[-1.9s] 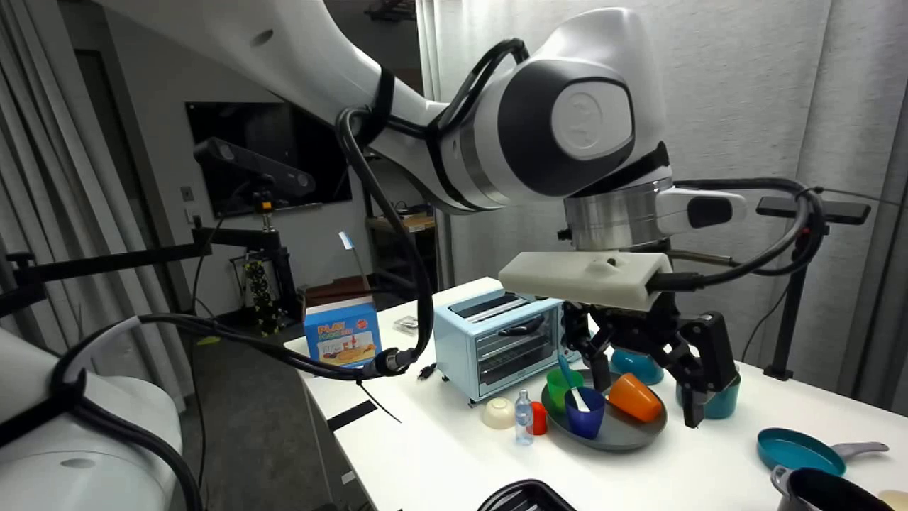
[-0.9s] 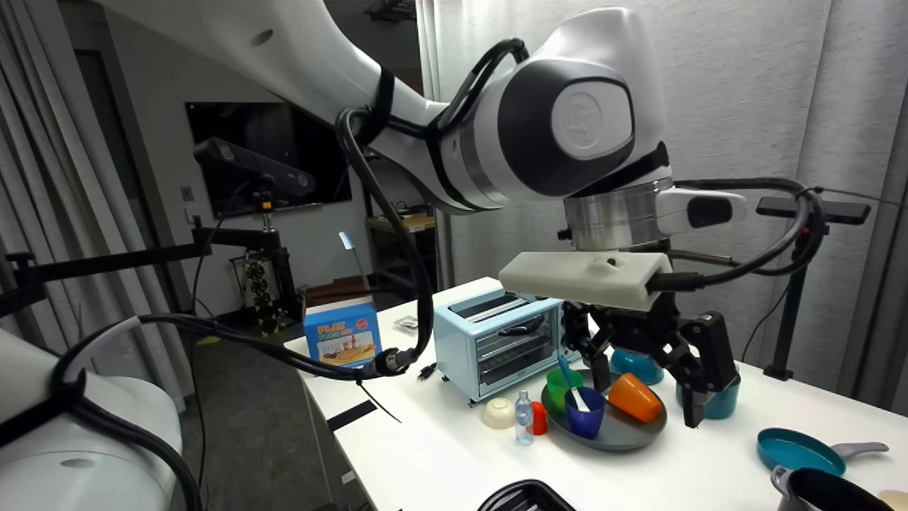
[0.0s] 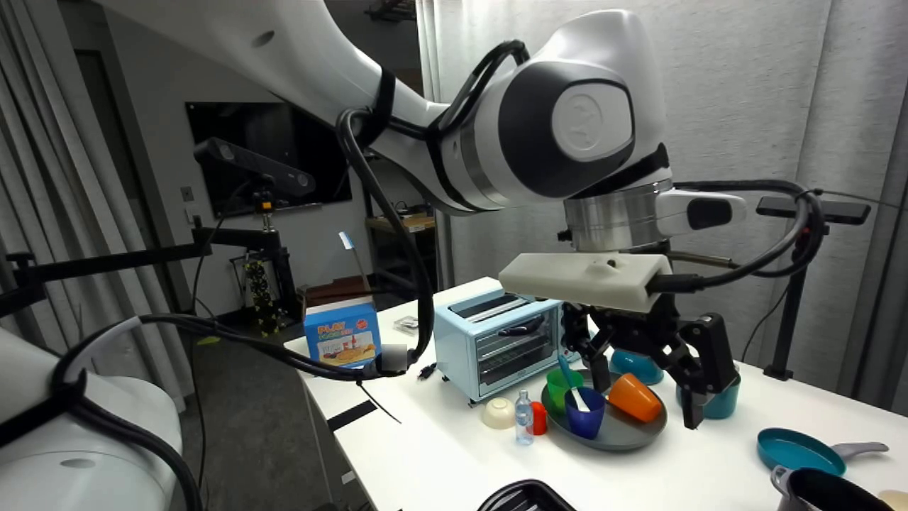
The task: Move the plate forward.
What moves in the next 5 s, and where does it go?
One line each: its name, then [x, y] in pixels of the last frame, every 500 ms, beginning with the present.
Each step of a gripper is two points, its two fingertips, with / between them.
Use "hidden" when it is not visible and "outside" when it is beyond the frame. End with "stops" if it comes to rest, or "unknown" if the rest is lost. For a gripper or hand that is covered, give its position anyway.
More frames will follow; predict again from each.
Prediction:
gripper: [694, 422]/[609, 392] [682, 438]/[600, 407] [667, 446]/[593, 419] [659, 444]/[591, 422] [657, 444]/[593, 425] [649, 434]/[589, 418] [649, 434]/[590, 418] [657, 448]/[596, 430] [666, 445]/[607, 429] [659, 438]/[604, 425] [647, 433]/[602, 424]

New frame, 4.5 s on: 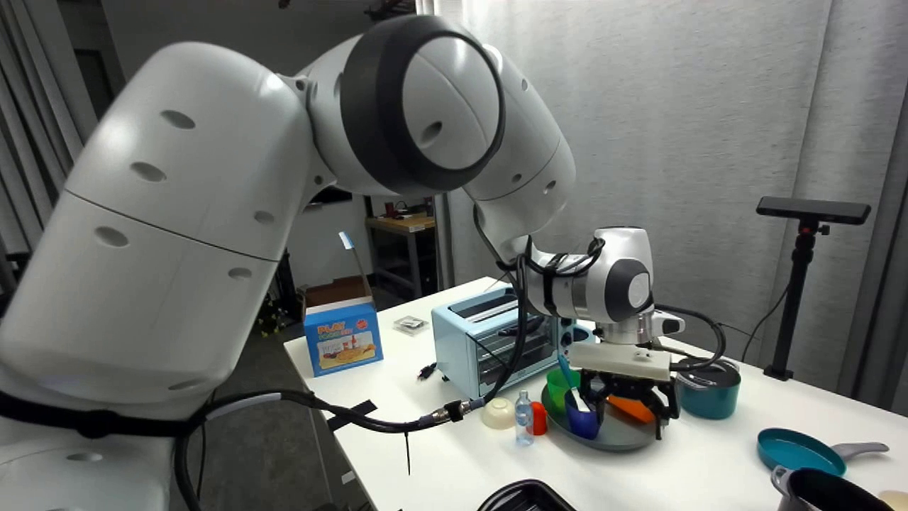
gripper: [658, 437]/[604, 424] [646, 433]/[603, 424] [628, 430]/[615, 428] [621, 430]/[621, 430] [622, 429]/[622, 429] [627, 428]/[626, 428] [627, 427]/[627, 427] [627, 427]/[627, 427] [627, 427]/[627, 427] [630, 428]/[624, 427] [647, 429]/[613, 426]

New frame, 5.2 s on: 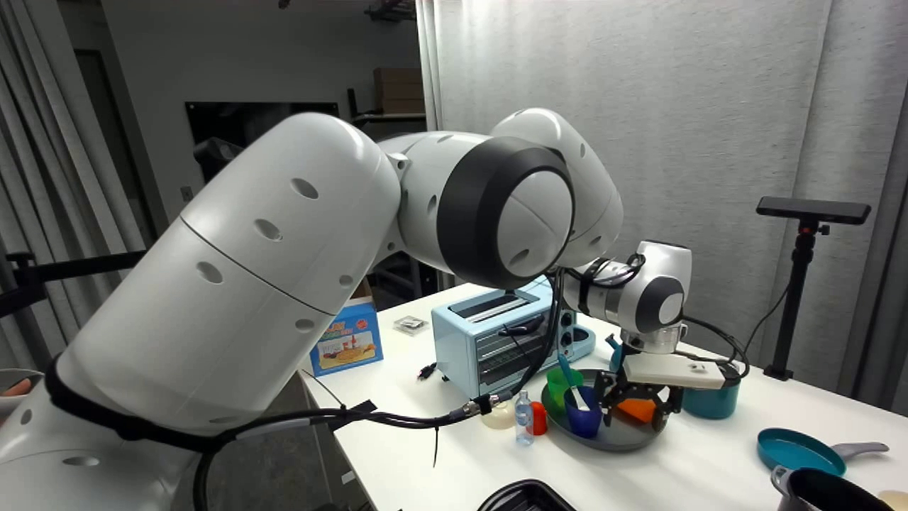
gray plate: [604, 410] [604, 410] [604, 411] [604, 412] [606, 416] [617, 421] [632, 429] [656, 442] [668, 455] [677, 468] [684, 481]
blue cup: [585, 412] [585, 412] [588, 414] [592, 418] [597, 422] [604, 429] [611, 433] [620, 435] [622, 440] [622, 444] [622, 449]
green cup: [565, 390] [565, 390] [565, 391] [566, 393] [568, 396] [577, 400] [589, 405] [613, 408] [629, 416] [642, 425] [653, 434]
orange cup: [633, 402] [632, 403] [631, 403] [631, 402] [635, 410] [647, 419] [664, 431] [690, 459] [696, 476] [696, 489] [695, 501]
teal and white utensil: [572, 383] [572, 383] [574, 387] [577, 391] [581, 396] [588, 401] [596, 403] [612, 403] [622, 407] [629, 413] [635, 418]
gripper: [654, 430]/[610, 426] [646, 436]/[619, 433] [635, 441]/[634, 441] [639, 450]/[639, 450] [645, 451]/[645, 451] [655, 461]/[655, 461] [665, 471]/[665, 471] [666, 486]/[666, 486] [660, 502]/[659, 501] [643, 509]/[642, 509] outside

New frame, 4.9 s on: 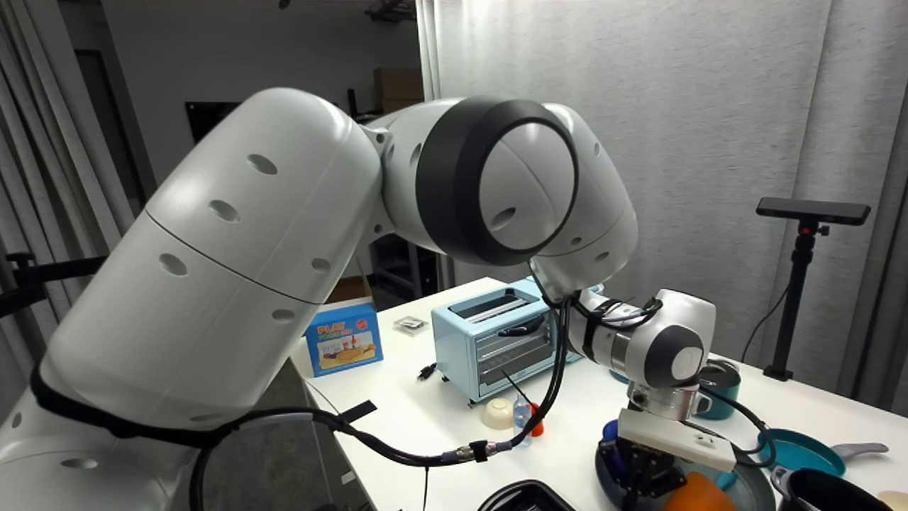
gray plate: [685, 480] [677, 486] [667, 487] [657, 485] [649, 483] stops
blue cup: [623, 449] [616, 453] [609, 453] [601, 452] stops
green cup: [653, 433] [655, 442] [650, 444] [642, 442] [635, 439] stops
orange cup: [697, 500] [682, 506] [671, 507] [663, 505] stops
teal and white utensil: [636, 417] [632, 425] [627, 426] [620, 425] stops
gripper: outside outside outside outside outside/[589, 510] [602, 479]/[601, 479] [607, 455]/[606, 455] [609, 443]/[602, 442] [624, 421]/[585, 415] [627, 405]/[574, 400] [615, 399]/[566, 394]

